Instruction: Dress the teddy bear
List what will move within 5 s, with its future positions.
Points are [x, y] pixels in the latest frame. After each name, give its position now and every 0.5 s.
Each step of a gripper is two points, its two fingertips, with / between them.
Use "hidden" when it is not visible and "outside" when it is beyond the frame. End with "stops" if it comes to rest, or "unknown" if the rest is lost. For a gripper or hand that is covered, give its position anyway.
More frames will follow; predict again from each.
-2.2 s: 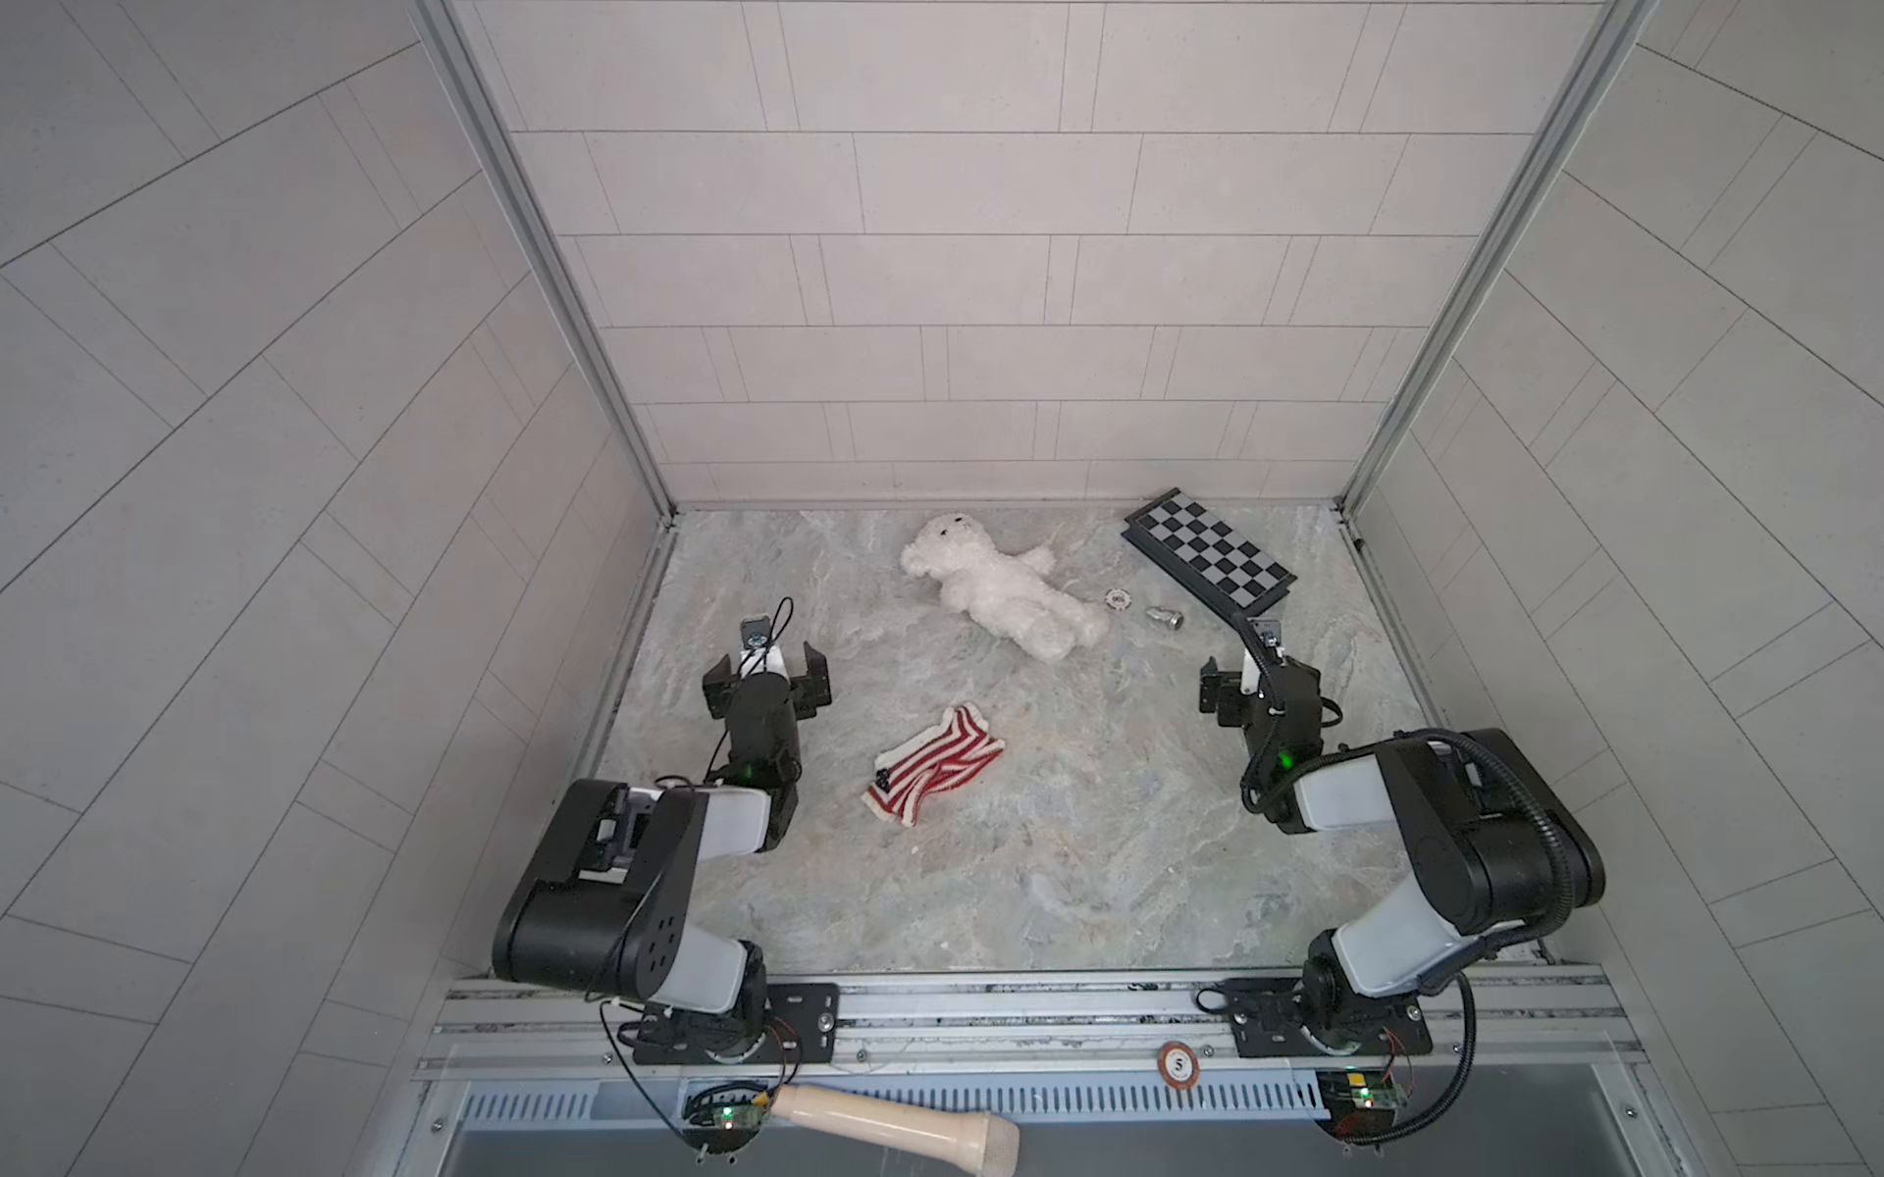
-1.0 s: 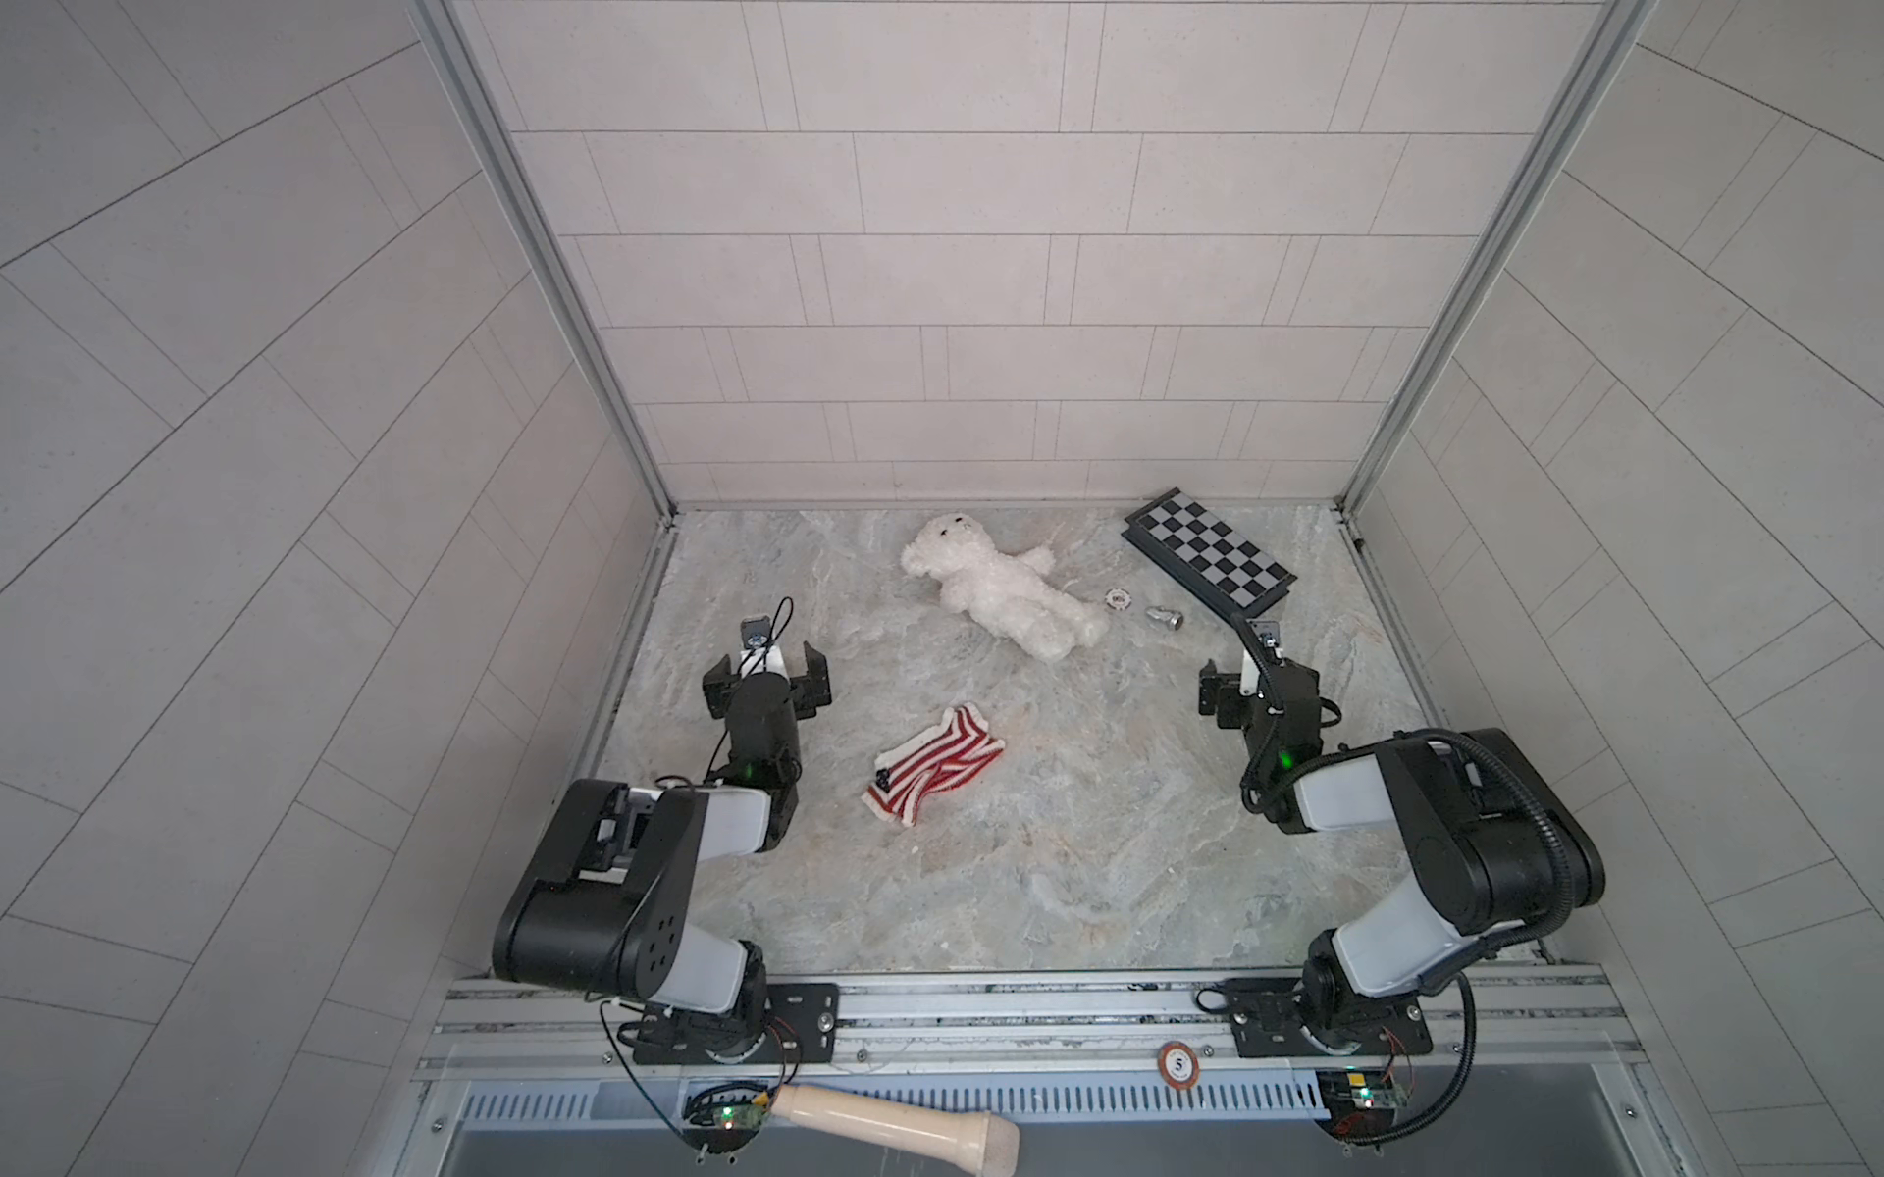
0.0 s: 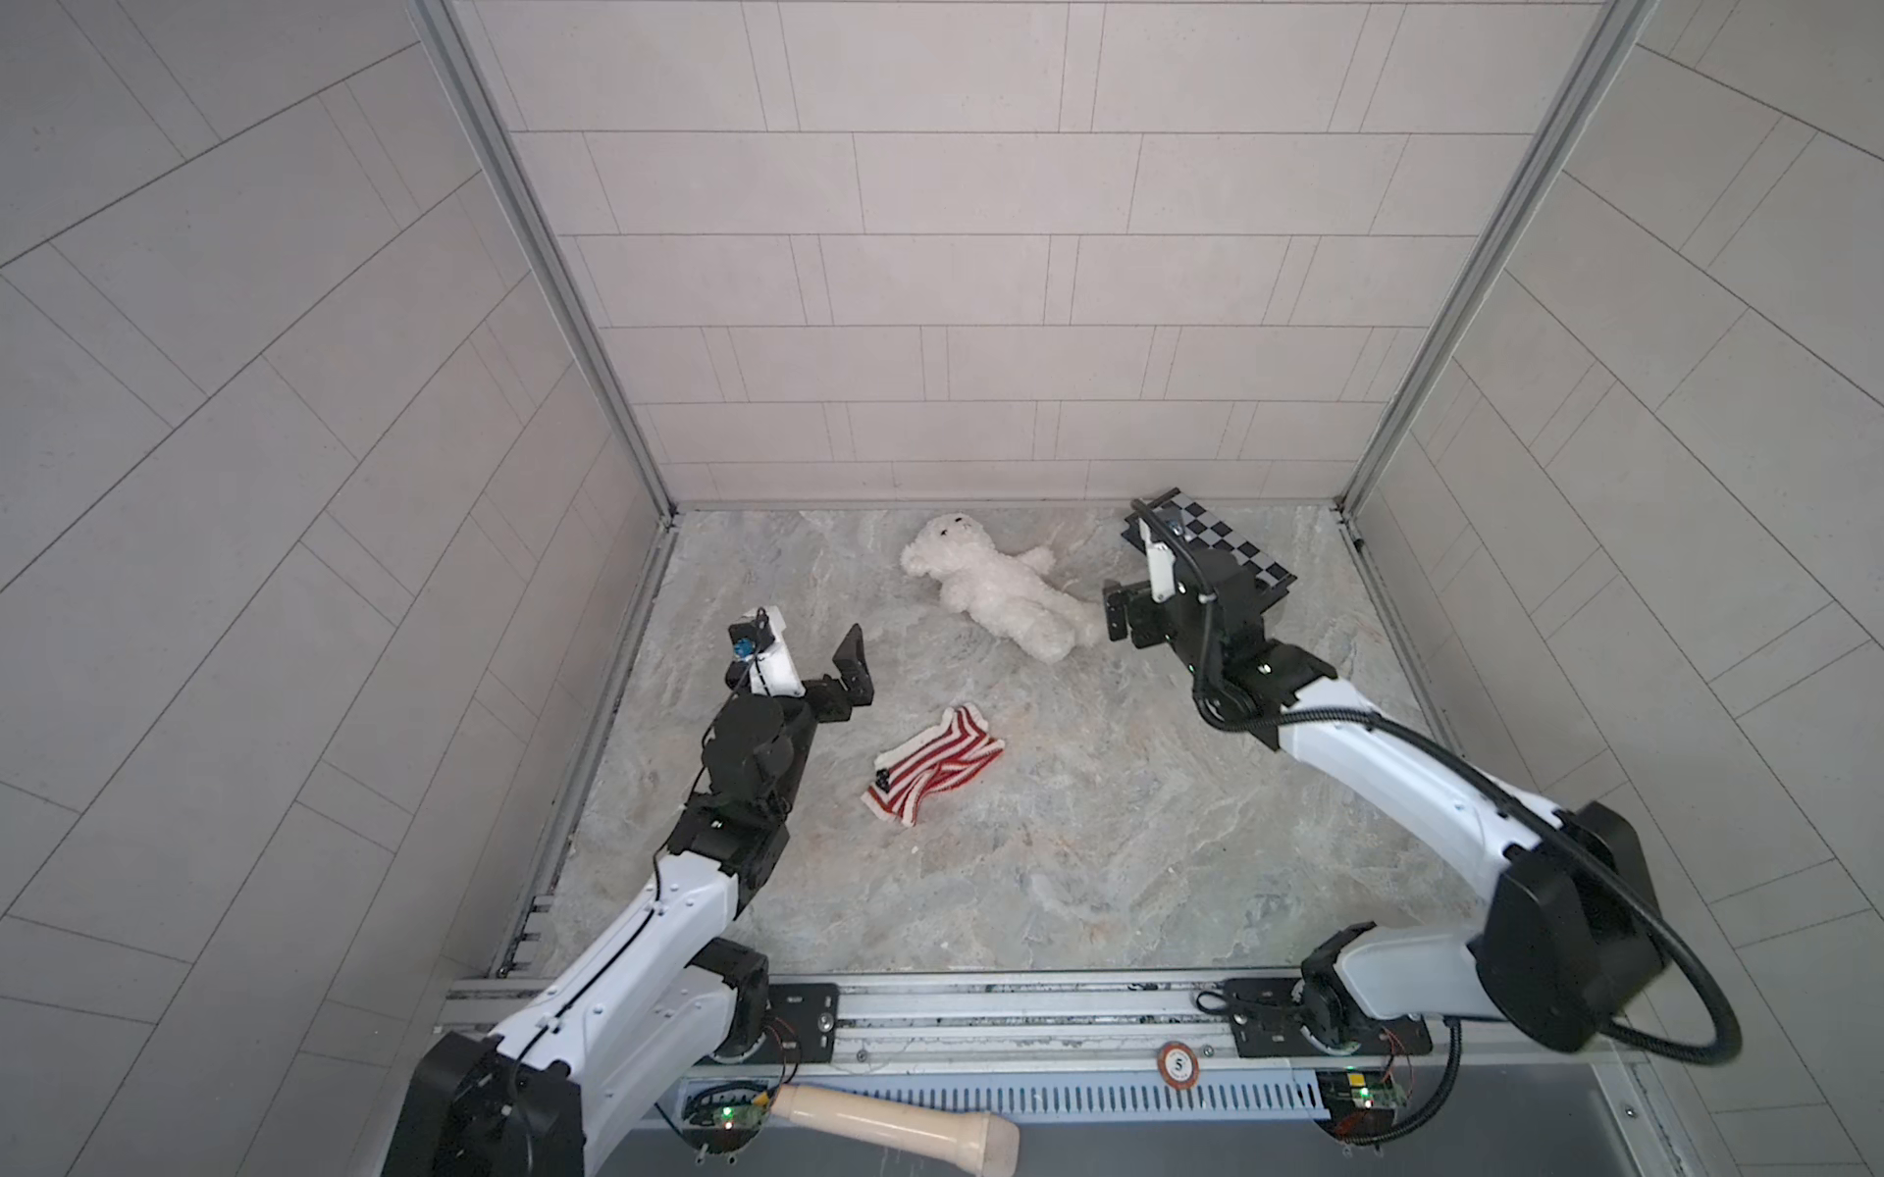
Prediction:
white teddy bear: [1001, 588] [1001, 588] [1006, 591] [1053, 665] [1100, 734] [1111, 744] [1119, 753] [1125, 766] [1130, 773] [1130, 776] [1139, 786]
left gripper: [777, 630]/[857, 624] [832, 666]/[893, 649] [832, 679]/[891, 656] [836, 686]/[889, 664] [844, 691]/[893, 671] [841, 685]/[895, 665] [836, 677]/[895, 659] [837, 678]/[895, 661] [849, 689]/[897, 672] [860, 694]/[902, 677] [897, 719]/[927, 706]
right gripper: [1110, 586]/[1177, 574] [1005, 616]/[1048, 596] [1018, 624]/[1045, 608] [1077, 706]/[1105, 687] [1131, 783]/[1165, 759] [1087, 742]/[1120, 721] [1033, 694]/[1063, 677] [1034, 735]/[1054, 720] [1038, 750]/[1056, 735] [1041, 748]/[1058, 734] [1069, 745]/[1083, 733]

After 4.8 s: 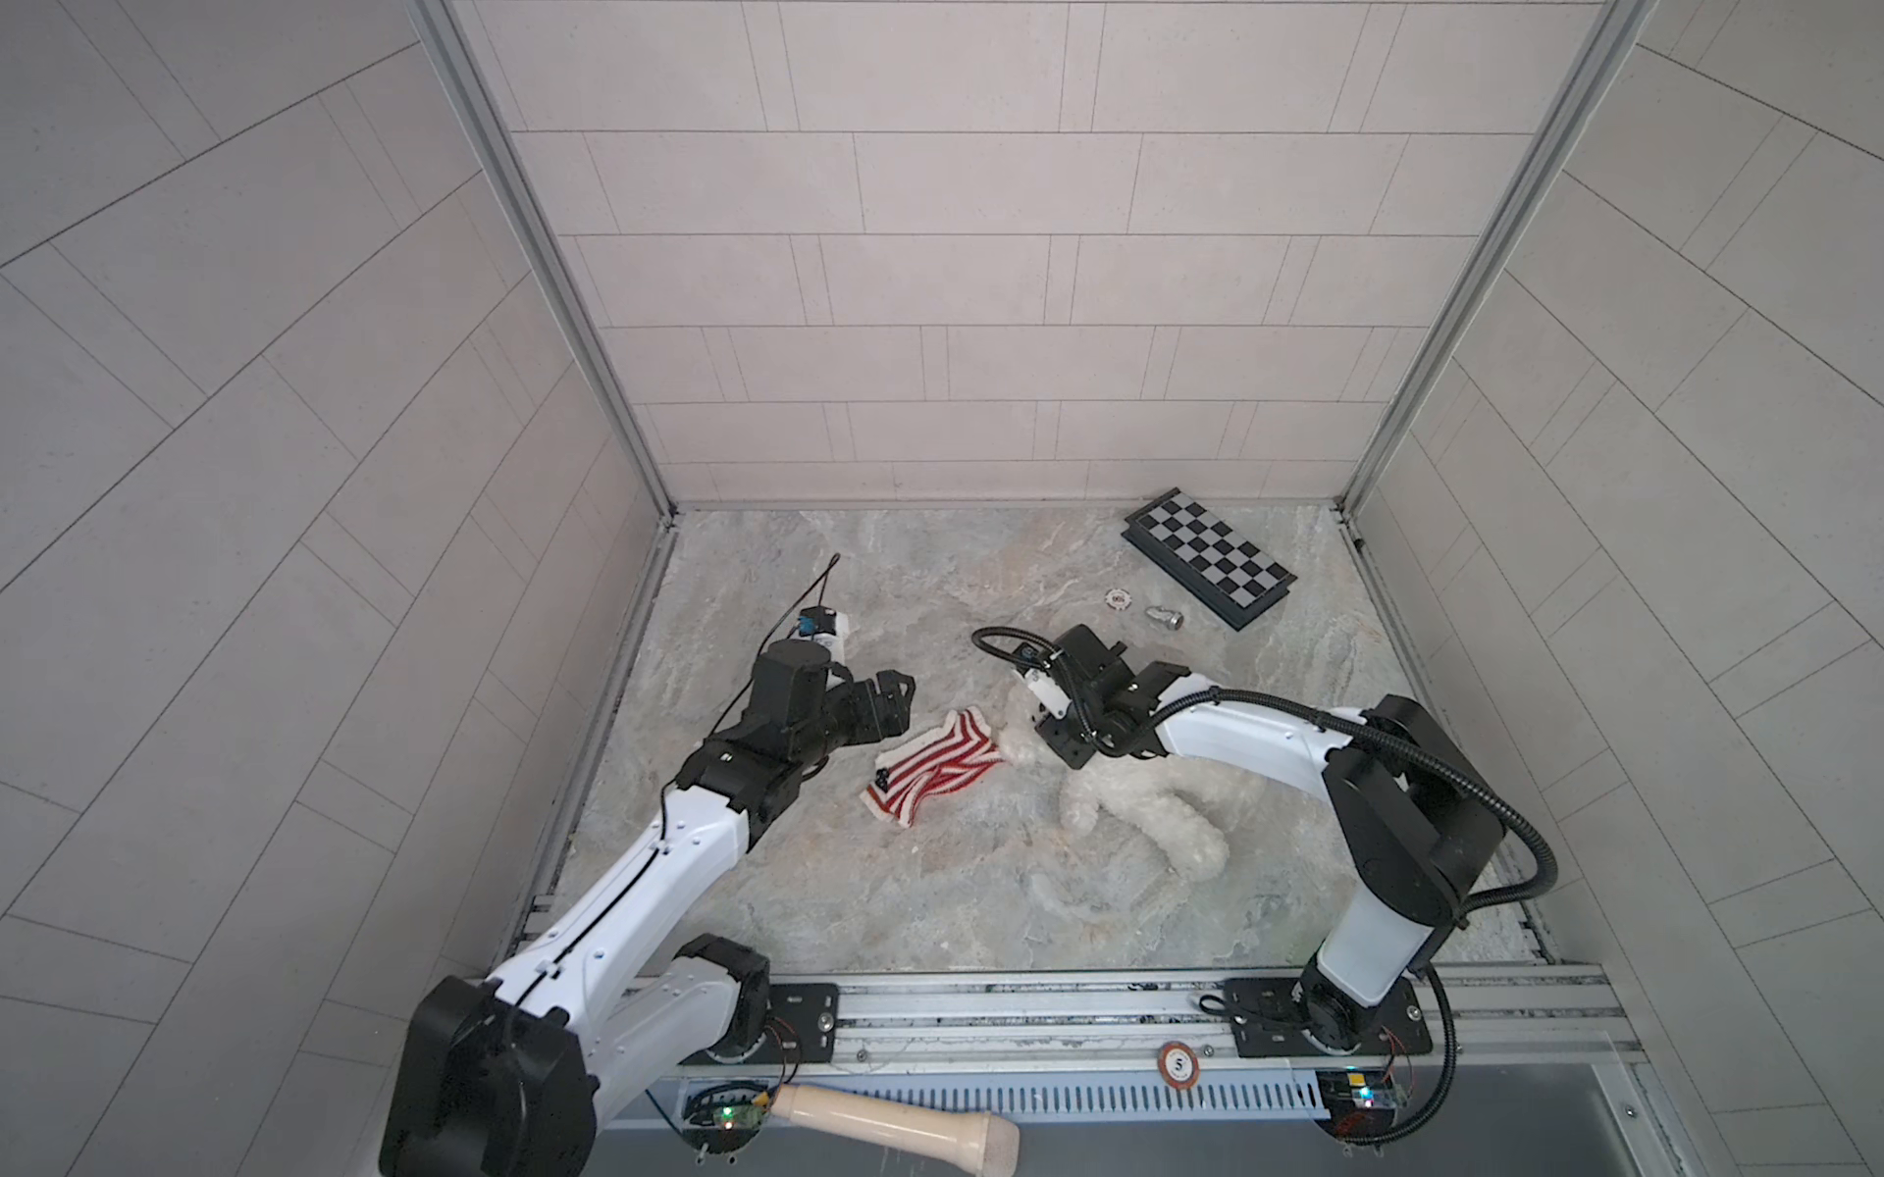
white teddy bear: [1130, 774] [1151, 803] [1154, 815] [1148, 815] [1092, 839] [1086, 839] [1085, 840] [1086, 843] [1084, 846] [1080, 842] [1074, 821]
red and white striped sweater: [933, 765] [933, 765] [933, 768] [933, 768] [951, 774] [953, 768] [963, 774] [977, 789] [990, 806] [995, 806] [1001, 789]
left gripper: [877, 691]/[913, 677] [927, 759]/[948, 750] [933, 786]/[957, 780] [930, 783]/[954, 777] [951, 780]/[963, 774] [963, 773]/[973, 765] [986, 771]/[995, 762] [1009, 772]/[1018, 763] [1031, 773]/[1037, 764] [1048, 768]/[1054, 759] [1069, 724]/[1074, 715]
right gripper: [1048, 742]/[1063, 730] [1101, 750]/[1113, 739] [1101, 759]/[1113, 744] [1095, 759]/[1107, 744] [1039, 800]/[1051, 786] [1031, 798]/[1043, 784] [1026, 794]/[1036, 781] [1028, 801]/[1036, 789] [1036, 824]/[1042, 812] [1042, 830]/[1048, 818] [1048, 812]/[1054, 803]

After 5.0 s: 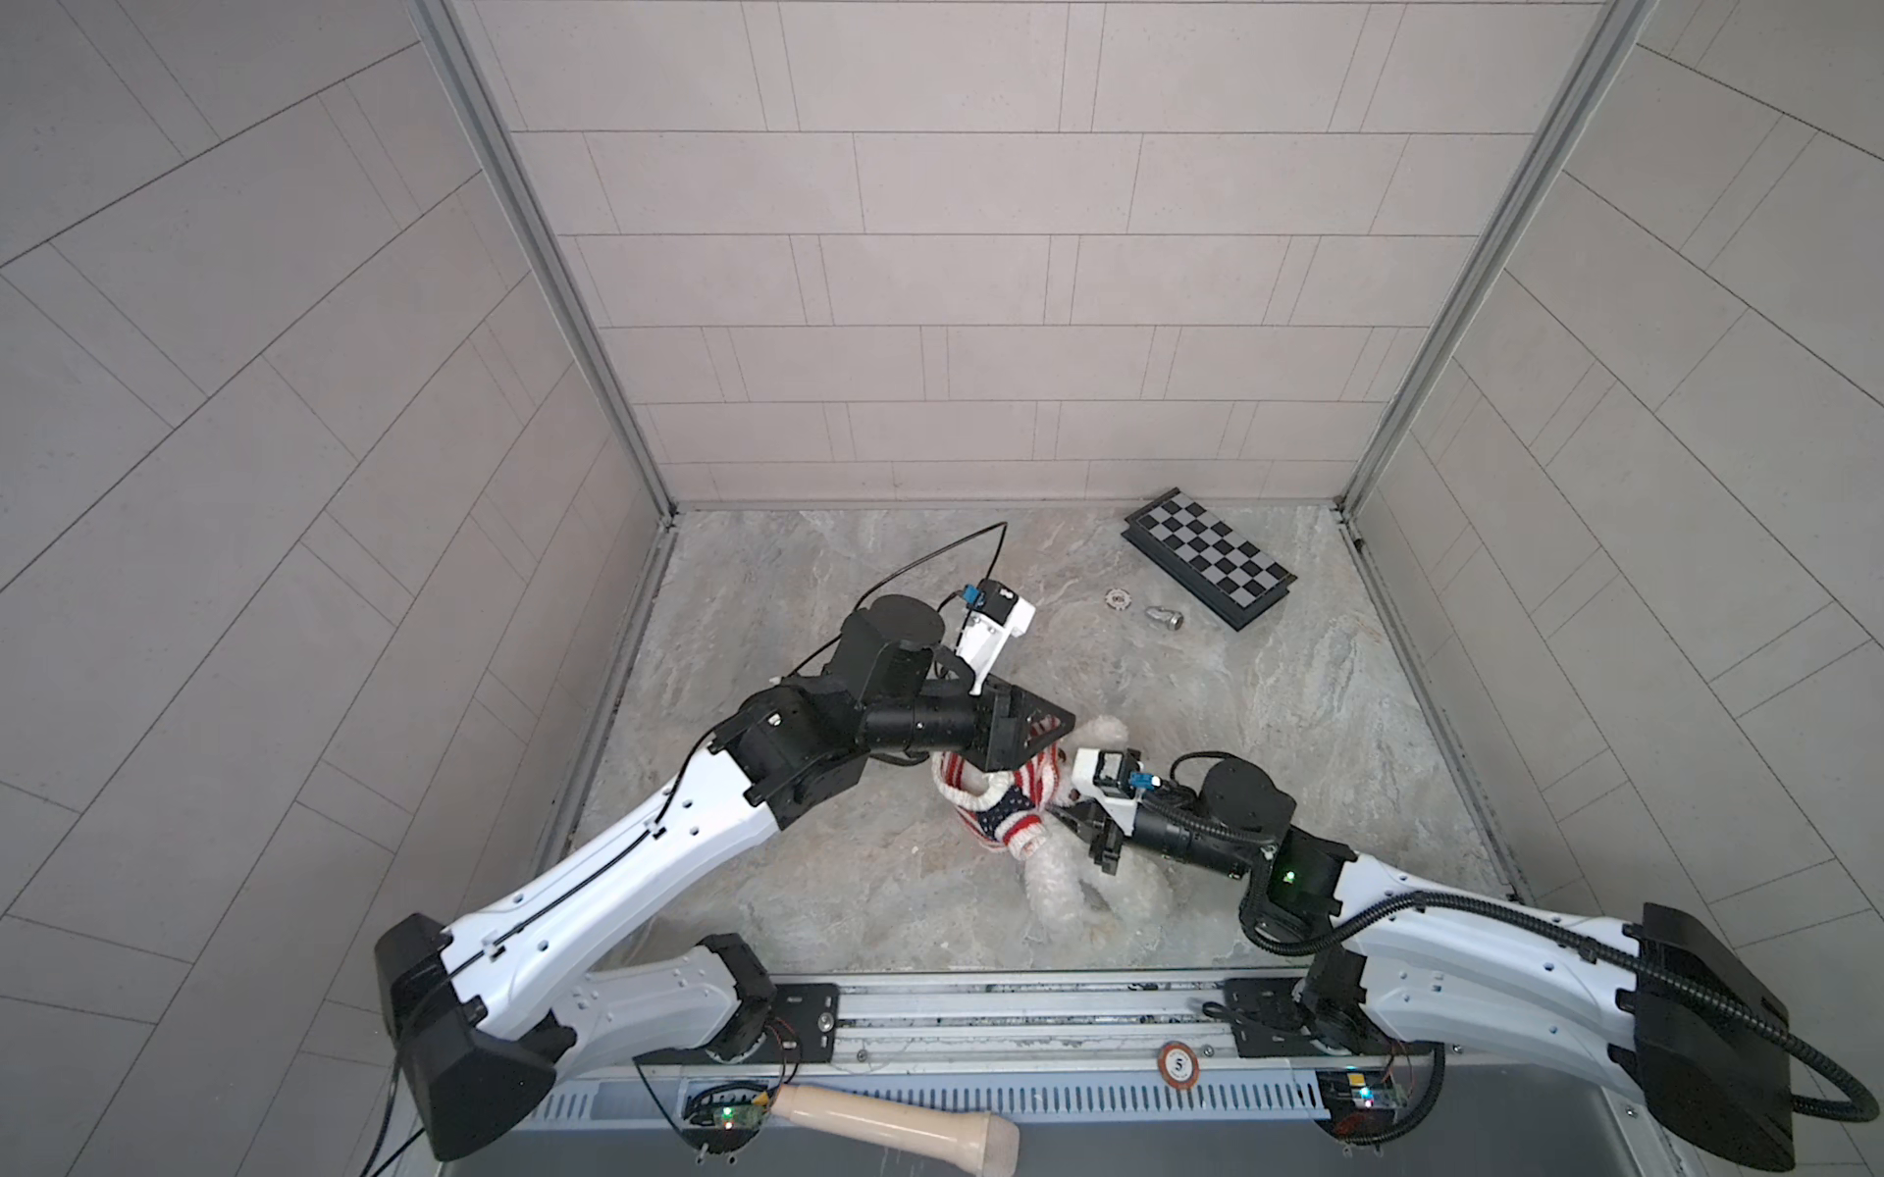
white teddy bear: [1074, 821] [1069, 792] [1069, 775] [1069, 770] [1066, 773] stops
red and white striped sweater: [1001, 789] [1027, 762] [1034, 741] [1034, 740] [1032, 748] stops
left gripper: [1069, 724]/[1074, 715] [1104, 686]/[1107, 677] [1018, 696]/[1021, 687] [1001, 718]/[1004, 709] [1015, 740]/[1018, 731] [1018, 756]/[1022, 747] stops

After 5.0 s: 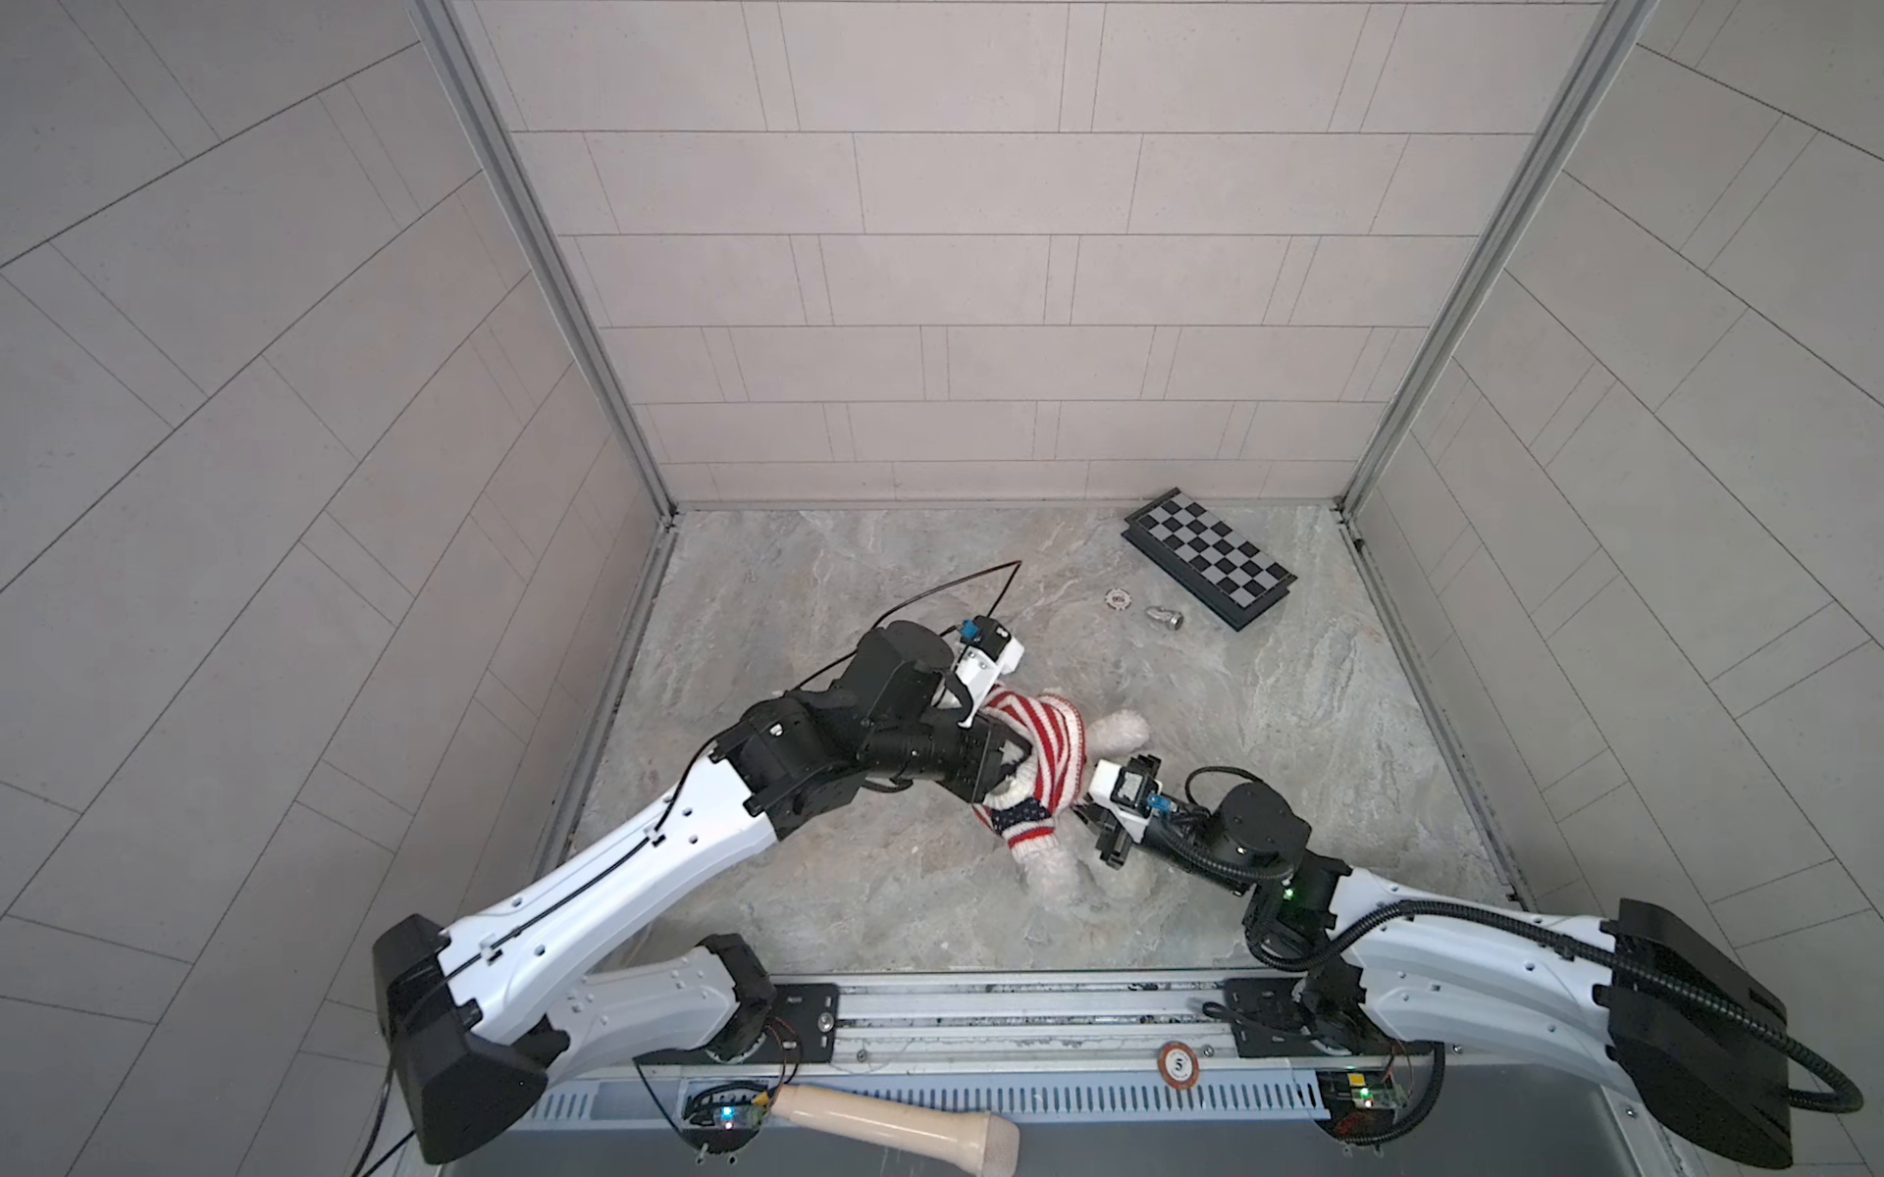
white teddy bear: [1057, 780] [1027, 753] [998, 709] [1004, 727] [1004, 730] [1004, 742] [1008, 739] [1003, 724] [993, 700] [991, 675] [1004, 648]
red and white striped sweater: [1030, 762] [998, 739] [986, 724] [992, 750] [995, 753] [1016, 753] [1016, 753] [1008, 738] [994, 713] [990, 688] [998, 665]
left gripper: [1024, 753]/[1030, 744] [986, 727]/[992, 718] [969, 718]/[977, 715] [977, 739]/[986, 736] [977, 744]/[986, 742] [963, 762]/[971, 762] [973, 764]/[982, 764] [972, 747]/[980, 749] [962, 718]/[969, 722] [958, 691]/[965, 697] [963, 666]/[971, 672]
right gripper: [1071, 812]/[1077, 803] [1054, 789]/[1077, 730] [1074, 665]/[1104, 624] [1018, 706]/[1030, 686] [1024, 712]/[1030, 706] [1074, 715]/[1077, 706] [1068, 711]/[1071, 704] [1062, 725]/[1070, 713] [1057, 752]/[1073, 729] [1053, 763]/[1070, 733] [1050, 752]/[1061, 719]

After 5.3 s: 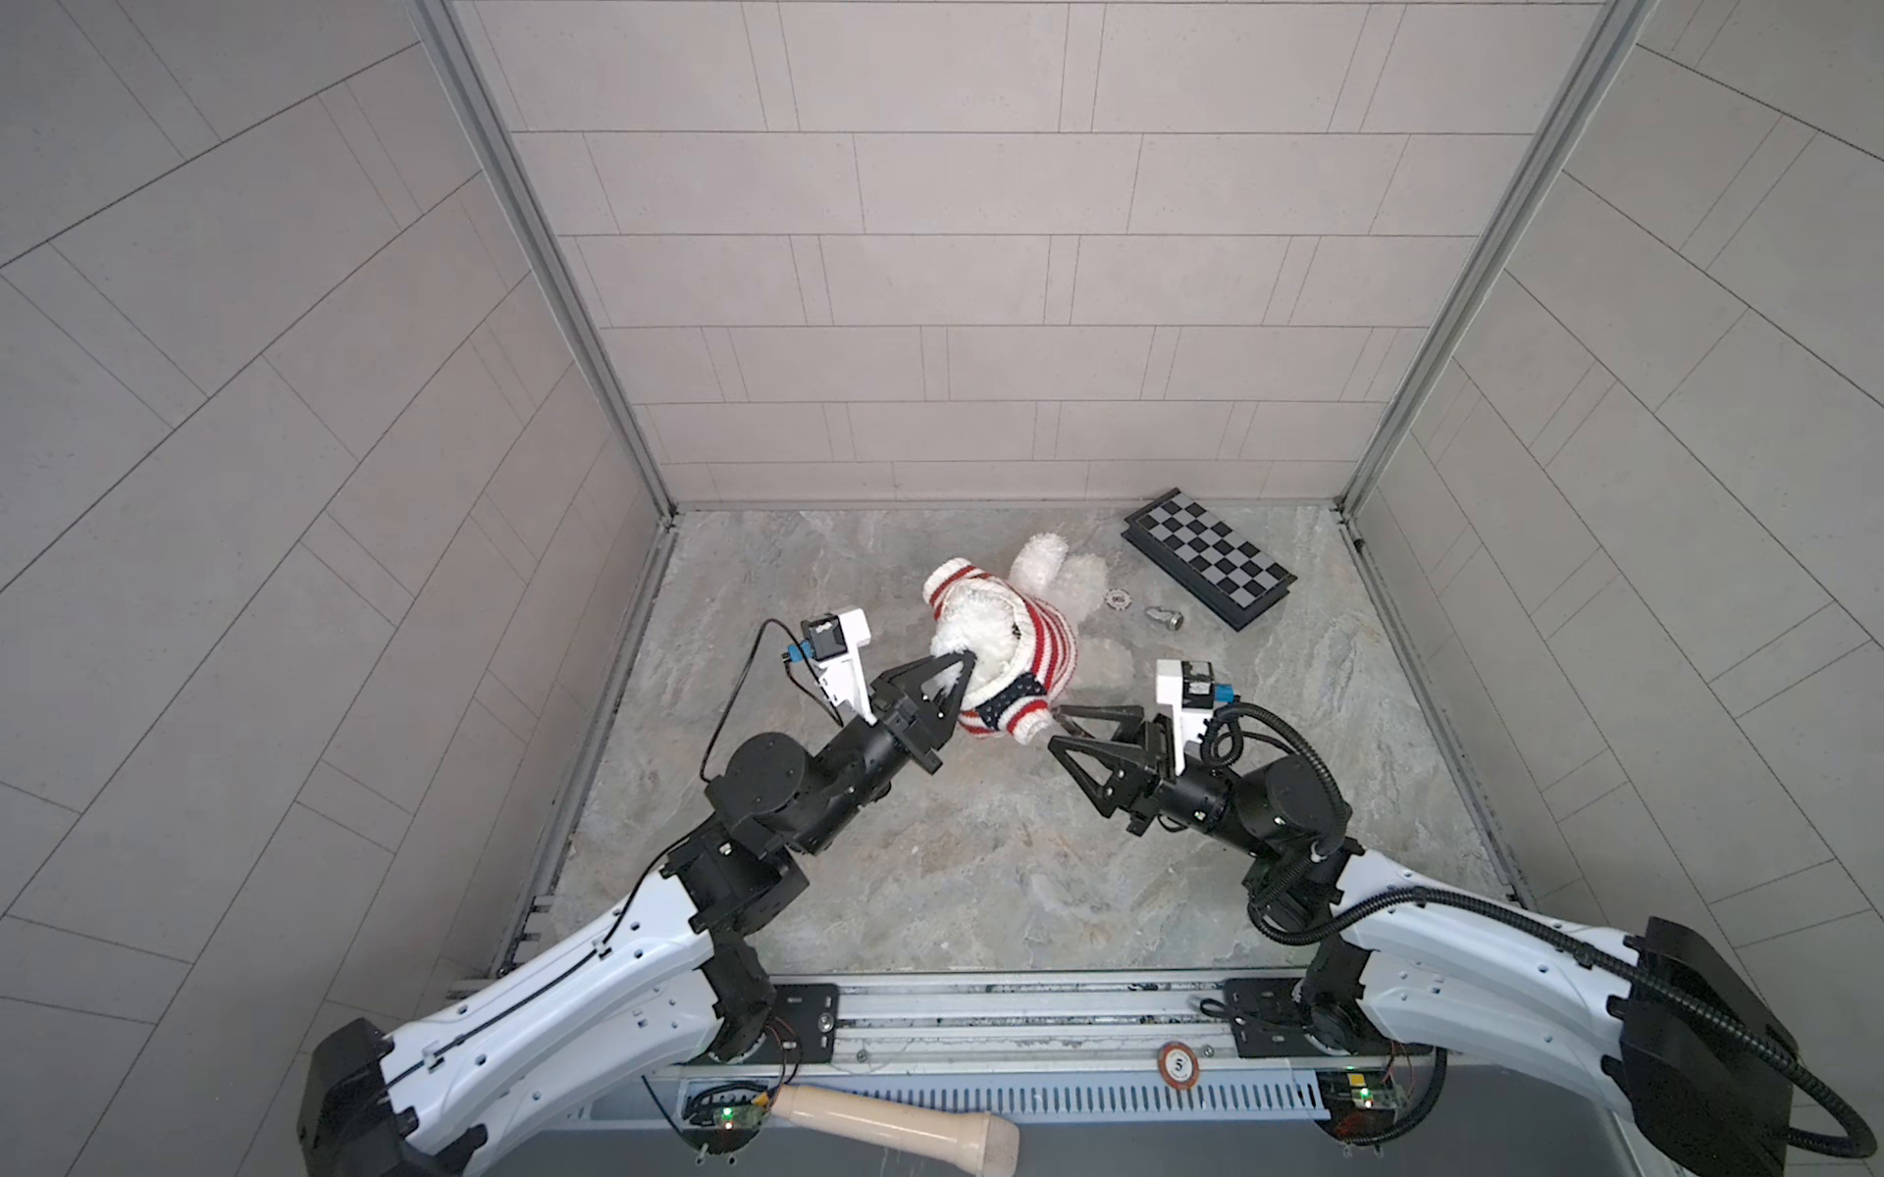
white teddy bear: [1013, 630] [1023, 633] [1030, 636] [1027, 647] [1027, 680] [1023, 722] [1025, 748] [1027, 766] stops
red and white striped sweater: [1004, 650] [1014, 652] [1021, 653] [1020, 660] [1028, 685] [1024, 722] [1023, 745] [1024, 761] stops
left gripper: [966, 650]/[974, 656] [974, 652]/[983, 658] [981, 654]/[990, 660] [985, 665]/[993, 671] [991, 697]/[996, 703] [993, 728]/[996, 734] [992, 754]/[997, 760] [992, 777]/[998, 783] [990, 785]/[996, 791] [983, 783]/[989, 788] [975, 780]/[981, 786]
right gripper: [1048, 744]/[1054, 709] [1046, 741]/[1061, 707] [1046, 740]/[1064, 712] [1053, 745]/[1064, 729] [1070, 748]/[1078, 738] [1074, 769]/[1087, 752] [1073, 754]/[1086, 735] [1070, 739]/[1079, 722] [1060, 741]/[1063, 730] [1074, 751]/[1077, 741] [1087, 761]/[1090, 752]

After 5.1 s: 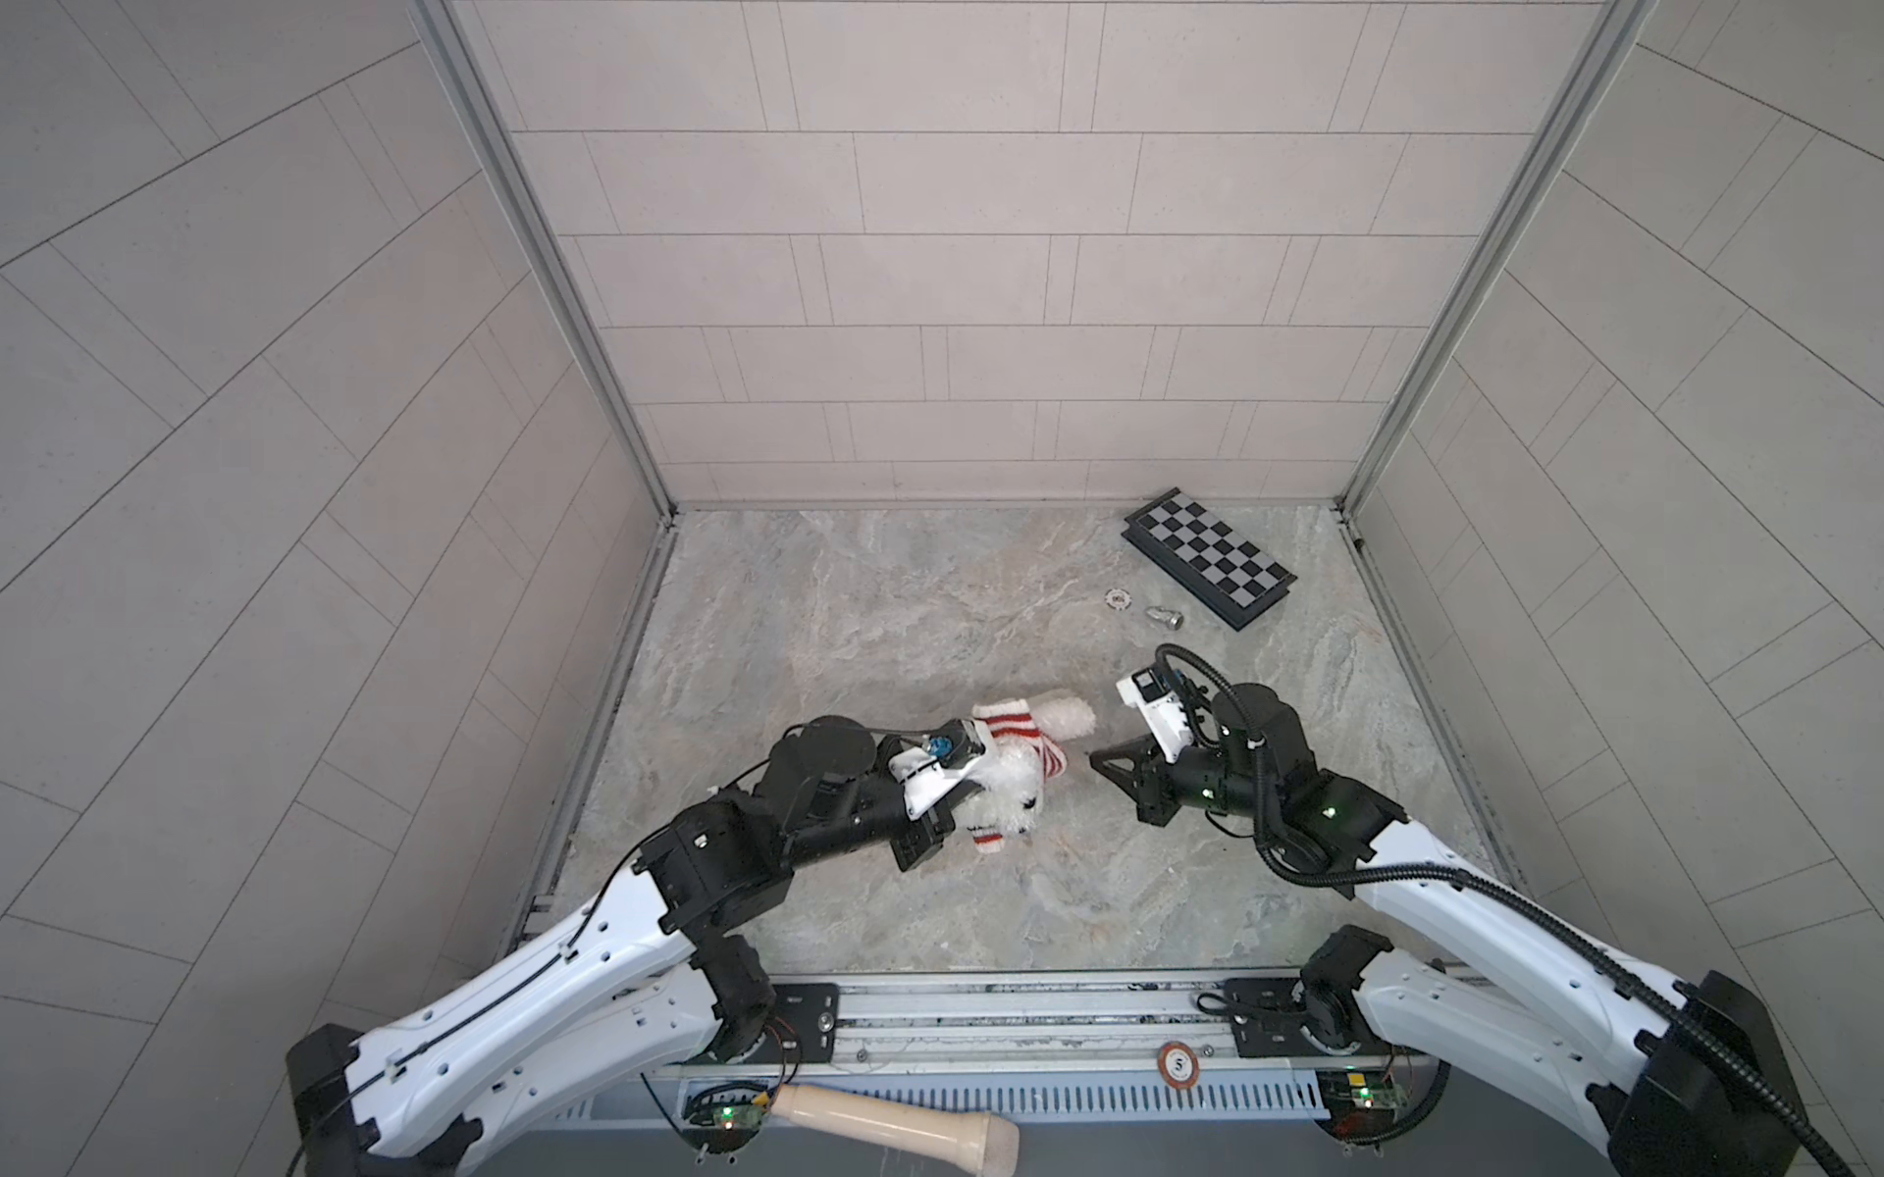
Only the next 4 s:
white teddy bear: [1018, 762] [1021, 769] [1022, 771] [1021, 770] [1018, 765] [1024, 777] [1019, 769] [993, 719] [1007, 690]
red and white striped sweater: [1013, 759] [1017, 766] [1018, 768] [1019, 767] [1022, 762] [1066, 756] [1061, 751] [1015, 699] [1034, 674]
left gripper: [974, 780]/[980, 786] [981, 789]/[987, 794] [983, 792]/[989, 797] [981, 790]/[987, 796] [971, 783]/[977, 789] [960, 792]/[966, 797] [962, 772]/[968, 780] [955, 714]/[961, 720] [966, 684]/[971, 692]
right gripper: [1089, 762]/[1092, 753] [1058, 747]/[1063, 736] [1048, 757]/[1052, 737] [1052, 760]/[1055, 742] [1074, 747]/[1077, 742] [1125, 750]/[1127, 742] [1112, 750]/[1115, 744] [1105, 776]/[1120, 754] [1080, 736]/[1093, 711]

